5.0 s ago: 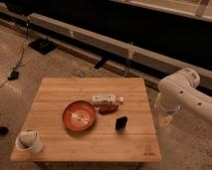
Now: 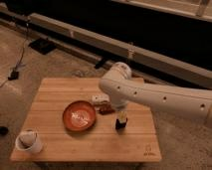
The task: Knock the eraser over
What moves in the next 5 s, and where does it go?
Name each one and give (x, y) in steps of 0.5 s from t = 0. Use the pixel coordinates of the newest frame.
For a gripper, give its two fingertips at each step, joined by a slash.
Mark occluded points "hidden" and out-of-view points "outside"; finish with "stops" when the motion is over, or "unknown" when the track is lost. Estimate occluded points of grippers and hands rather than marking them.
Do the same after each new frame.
robot's right gripper: (121, 120)/(116, 102) (121, 120)/(116, 101) (121, 119)/(116, 101) (121, 119)/(116, 101) (121, 118)/(116, 100) (121, 118)/(116, 100) (121, 118)/(116, 100) (121, 118)/(116, 100) (122, 118)/(116, 101) (125, 123)/(119, 106) (130, 125)/(124, 108)

